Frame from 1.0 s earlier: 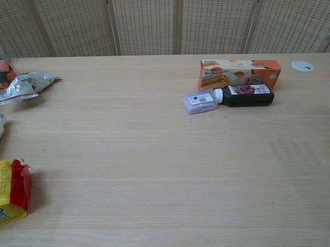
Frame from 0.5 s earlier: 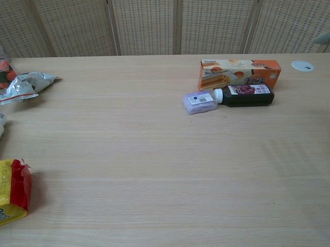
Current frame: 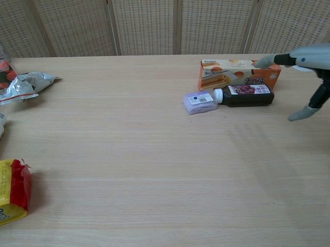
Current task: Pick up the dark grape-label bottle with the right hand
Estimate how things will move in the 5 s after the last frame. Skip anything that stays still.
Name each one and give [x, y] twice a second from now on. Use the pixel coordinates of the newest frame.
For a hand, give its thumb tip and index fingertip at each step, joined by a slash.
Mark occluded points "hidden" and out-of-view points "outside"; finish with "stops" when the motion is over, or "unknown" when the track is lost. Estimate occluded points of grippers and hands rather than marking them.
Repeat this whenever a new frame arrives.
dark grape-label bottle: [245, 96] [245, 96] [245, 96] [245, 96] [247, 96] [260, 113] [270, 123] [270, 124] [269, 124] [266, 97] [265, 47]
right five-fingered robot hand: [289, 119]/[254, 65] [258, 117]/[231, 74] [245, 114]/[224, 78] [247, 115]/[226, 81] [250, 119]/[227, 85] [267, 136]/[240, 98] [274, 136]/[245, 96] [273, 137]/[252, 102] [267, 132]/[258, 107] [264, 106]/[256, 77] [263, 57]/[255, 22]

